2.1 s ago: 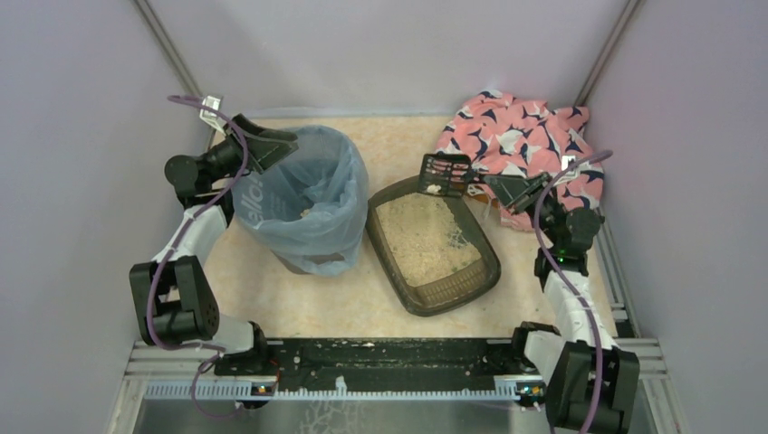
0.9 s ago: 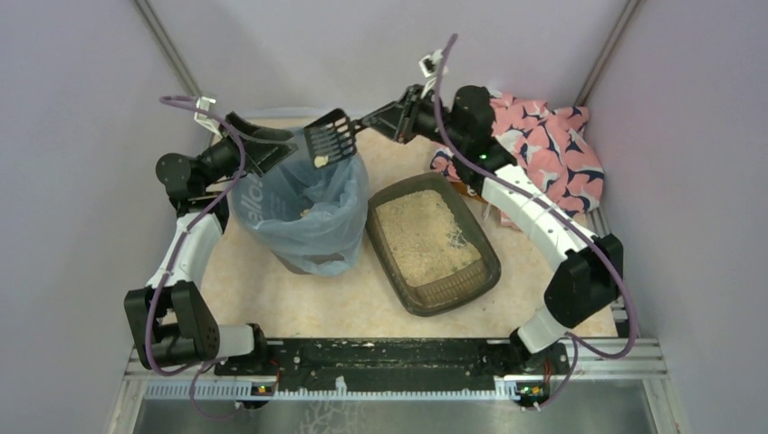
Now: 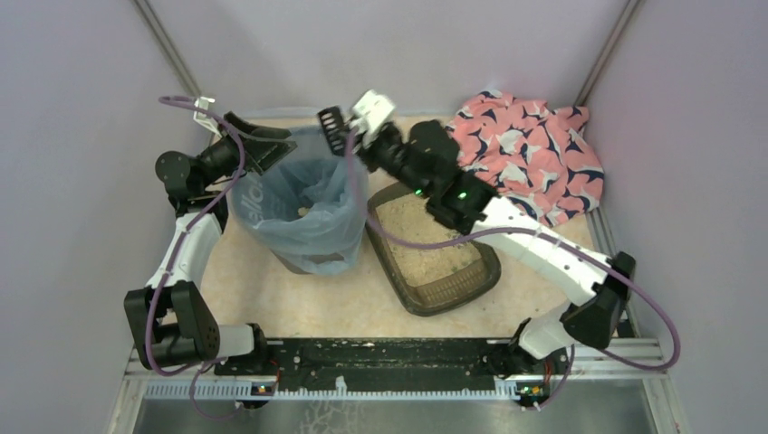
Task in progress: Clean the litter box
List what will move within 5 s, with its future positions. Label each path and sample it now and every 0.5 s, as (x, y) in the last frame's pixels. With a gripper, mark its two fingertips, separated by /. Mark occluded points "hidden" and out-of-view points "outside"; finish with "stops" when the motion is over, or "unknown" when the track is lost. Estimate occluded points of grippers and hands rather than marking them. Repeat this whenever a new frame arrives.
black slotted litter scoop: (343, 132) (409, 162) (452, 214) (462, 218) (454, 242) (437, 233) (444, 222) (446, 210) (444, 211) (435, 213) (422, 216)
robot's right gripper: (342, 130)/(343, 128) (475, 105)/(476, 105) (454, 197)/(455, 197) (466, 201)/(468, 201) (454, 228)/(455, 228) (438, 220)/(438, 220) (456, 205)/(456, 205) (460, 193)/(461, 193) (450, 197)/(451, 197) (438, 201)/(439, 201) (422, 212)/(423, 212)

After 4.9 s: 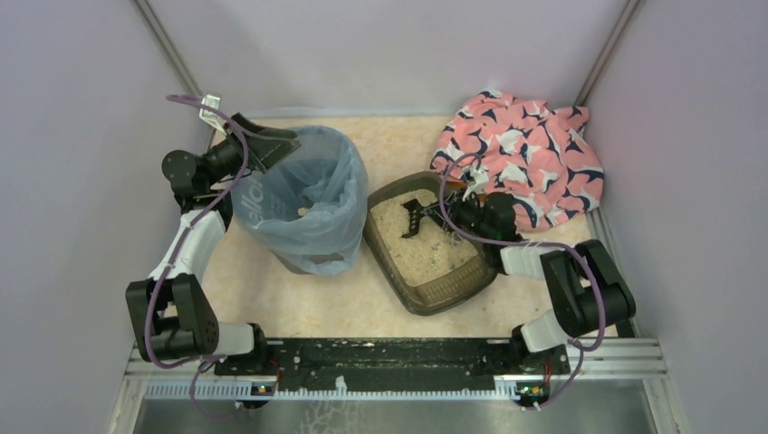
black slotted litter scoop: (424, 216) (423, 220) (424, 224) (425, 229) (428, 229) (435, 226) (441, 205) (438, 209) (437, 199) stops
robot's right gripper: (424, 211)/(424, 210) (420, 219)/(420, 219) (419, 222)/(420, 222) (431, 220)/(431, 220) (448, 220)/(448, 220) (459, 217)/(460, 217) (468, 199)/(468, 199) (463, 197)/(463, 197) (462, 191)/(462, 191) stops

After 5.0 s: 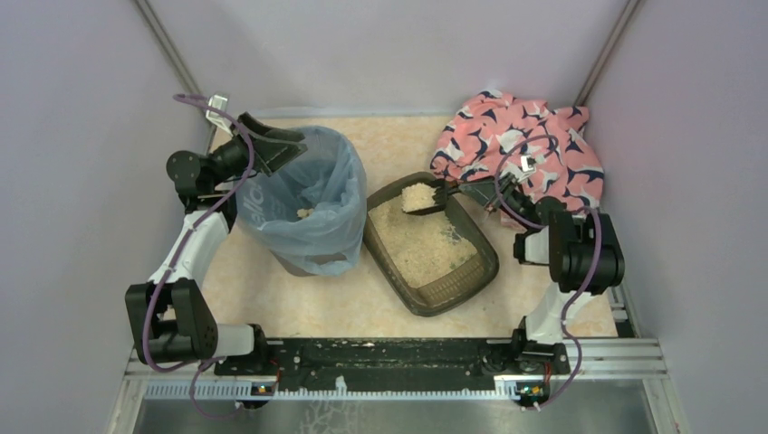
black slotted litter scoop: (434, 195) (436, 198) (440, 188) (442, 188) (440, 194) (441, 195) (444, 193) (452, 184) (456, 177) (458, 172) (459, 169)
bin lined with blue plastic bag: (302, 200) (302, 200) (302, 200) (304, 200) (322, 198) (307, 212) (295, 221) (293, 218) (295, 211) (300, 201) (300, 201)
small beige litter clump: (301, 213) (301, 213) (301, 213) (302, 213) (312, 211) (302, 223) (295, 231) (295, 231) (295, 231) hidden hidden
robot's left gripper: (303, 134)/(306, 144) (304, 135)/(307, 145) (305, 135)/(308, 145) (306, 135)/(309, 146) (347, 143)/(347, 158) (348, 143)/(355, 158) (385, 130)/(389, 143) (402, 157)/(409, 152) (428, 179)/(434, 170) stops
robot's right gripper: (459, 185)/(459, 185) (460, 188)/(460, 188) (466, 178)/(466, 178) (469, 177)/(469, 177) (469, 183)/(469, 183) (469, 186)/(469, 186) (475, 182)/(475, 182) (485, 178)/(485, 178) (488, 168)/(488, 168) stops

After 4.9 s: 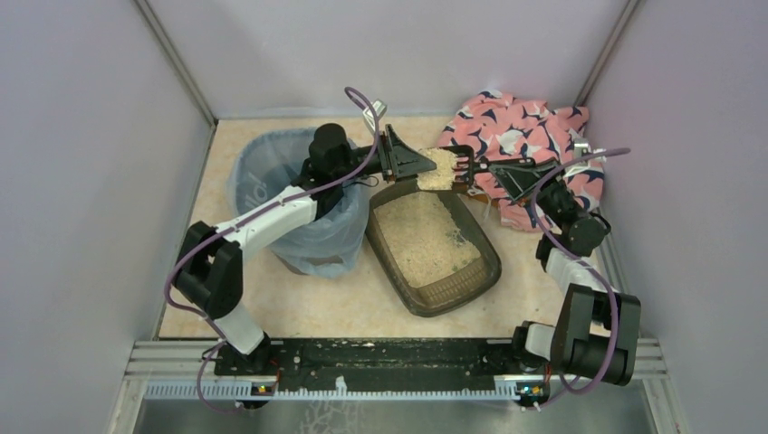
black slotted litter scoop: (460, 168) (456, 174) (454, 181) (452, 185) (453, 184) (453, 182) (453, 184) (459, 180) (461, 187) stops
bin lined with blue plastic bag: (300, 201) (300, 201) (300, 201) (299, 200) (299, 200) (299, 200) (298, 200) (295, 199) (275, 199) (264, 202) (273, 191)
robot's left gripper: (433, 176)/(437, 170) (431, 179)/(441, 172) (424, 186)/(438, 180) (417, 187)/(429, 185) (424, 188)/(429, 186) (428, 185)/(429, 184) (424, 188)/(438, 182) (415, 183)/(434, 177) (385, 164)/(405, 156) (376, 162)/(394, 152) (419, 180)/(433, 169)
robot's right gripper: (490, 165)/(490, 165) (487, 170)/(487, 169) (483, 175)/(483, 175) (482, 177)/(482, 177) (483, 177)/(483, 176) (485, 175)/(485, 175) (483, 176)/(484, 176) (490, 173)/(490, 173) (493, 180)/(493, 180) stops

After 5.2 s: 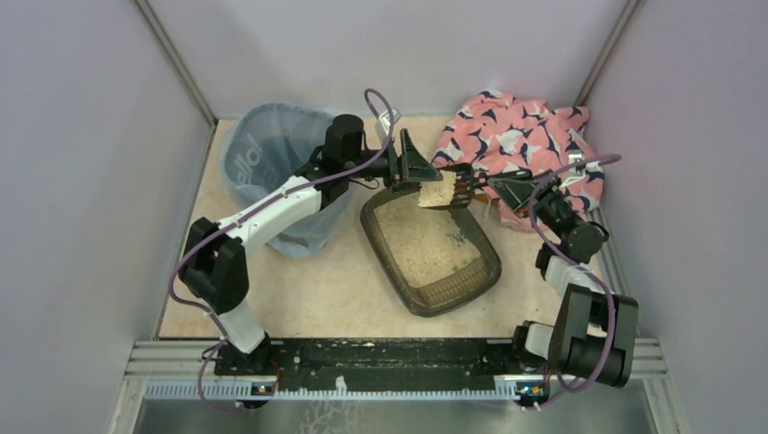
bin lined with blue plastic bag: (286, 179) (280, 179) (271, 184) (271, 185) (275, 185) (278, 185) (276, 184) (269, 182) stops
robot's left gripper: (429, 187)/(442, 177) (411, 178)/(426, 167) (380, 157)/(395, 143) (392, 139)/(405, 130) (423, 162)/(431, 150) (443, 200)/(450, 188) (430, 188)/(438, 174) (431, 163)/(439, 149) (443, 168)/(446, 151) (452, 187)/(457, 169) (443, 209)/(449, 191)

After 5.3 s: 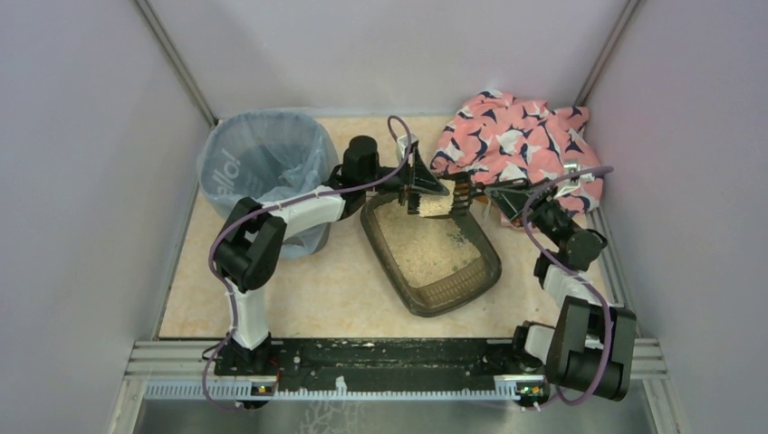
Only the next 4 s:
black slotted litter scoop: (457, 193) (449, 199) (449, 200) (448, 202) stops
robot's left gripper: (443, 209)/(449, 193) (443, 222)/(444, 217) stops

